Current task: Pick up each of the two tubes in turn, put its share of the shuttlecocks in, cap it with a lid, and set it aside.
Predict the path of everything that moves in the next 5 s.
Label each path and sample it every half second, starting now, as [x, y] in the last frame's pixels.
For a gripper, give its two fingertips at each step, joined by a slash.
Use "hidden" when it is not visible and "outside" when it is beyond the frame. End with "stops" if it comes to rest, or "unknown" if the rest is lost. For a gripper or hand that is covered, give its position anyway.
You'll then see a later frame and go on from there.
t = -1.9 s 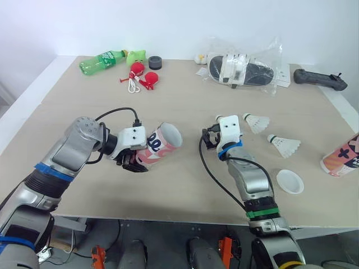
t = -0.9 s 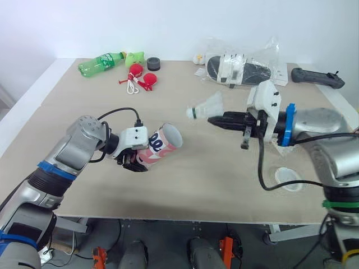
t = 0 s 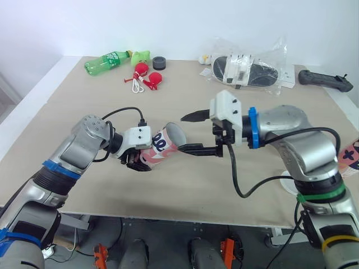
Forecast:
white shuttlecock: hidden hidden [285, 144] [288, 141] [281, 138] [240, 138] [199, 137] hidden hidden hidden hidden
white shuttlecock: hidden hidden [260, 123] [260, 123] [260, 123] hidden hidden hidden hidden [256, 117] [231, 99]
right gripper: [177, 148]/[180, 119] [232, 153]/[248, 138] [276, 156]/[301, 152] [278, 147]/[293, 144] [272, 140]/[280, 136] [235, 143]/[241, 127] [199, 146]/[203, 117] [201, 142]/[208, 116] [230, 135]/[241, 120] [250, 124]/[261, 119] [227, 109]/[230, 107]

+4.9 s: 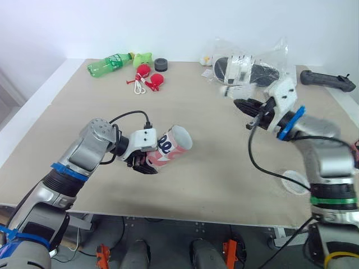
pink patterned tube: [168, 147] [169, 147] [170, 147] [170, 147] [170, 147] [170, 147] [178, 142] [197, 130] [205, 133] [206, 145] [205, 150]
white shuttlecock: [239, 91] [198, 128] [181, 137] hidden hidden hidden [186, 131] [201, 115] [207, 117] [207, 132] [207, 138]
left gripper: [158, 172]/[155, 152] [158, 172]/[155, 152] [159, 172]/[156, 152] [159, 172]/[156, 152] [159, 172]/[156, 152] [159, 172]/[156, 152] [173, 168]/[168, 149] [205, 157]/[195, 141] [216, 159]/[206, 143] [214, 170]/[205, 153] [212, 175]/[204, 157]
right gripper: [233, 101]/[236, 100] [201, 138]/[203, 136] [186, 155]/[185, 136] [178, 150]/[177, 139] [169, 145]/[169, 142] [183, 134]/[183, 131] [211, 136]/[213, 128] [263, 157]/[267, 136] [284, 167]/[289, 148] [286, 171]/[288, 161] [286, 171]/[287, 168]

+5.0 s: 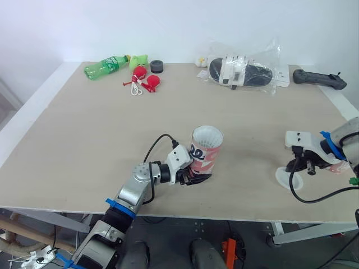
white round plastic lid: [289, 179] [239, 118] [221, 119] [213, 129] [213, 130] [214, 129] [213, 131] [213, 132] stops
right gripper: [286, 170]/[287, 168] [237, 108]/[238, 105] [218, 110]/[220, 106] [210, 121]/[211, 116] [210, 122]/[212, 117] [212, 121]/[213, 116] [213, 125]/[214, 120] [213, 127]/[213, 117] [212, 131]/[208, 110] [206, 127]/[205, 124] [203, 136]/[203, 133]

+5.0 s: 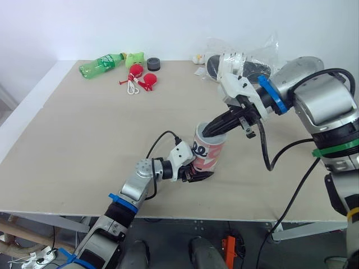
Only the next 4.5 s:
pink patterned tube: [208, 148] [208, 149] [209, 152] [201, 150] [201, 151] [188, 147] [208, 133] [237, 129] [269, 128] [302, 126]
white round plastic lid: [211, 133] [210, 134] [212, 138] [204, 135] [204, 136] [190, 132] [213, 117] [247, 112] [283, 111] [319, 109]
left gripper: [214, 173]/[205, 156] [213, 173]/[205, 156] [214, 177]/[202, 154] [199, 178]/[191, 156] [175, 182]/[167, 160] [171, 184]/[163, 163] [177, 177]/[168, 155] [176, 170]/[165, 149] [172, 163]/[160, 143] [168, 157]/[156, 138]
right gripper: [203, 136]/[203, 133] [203, 138]/[203, 135] [228, 119]/[229, 101] [220, 169]/[229, 148] [195, 179]/[206, 160] [178, 171]/[194, 155] [191, 154]/[210, 146] [212, 151]/[234, 145] [235, 151]/[260, 146] [257, 152]/[286, 147]

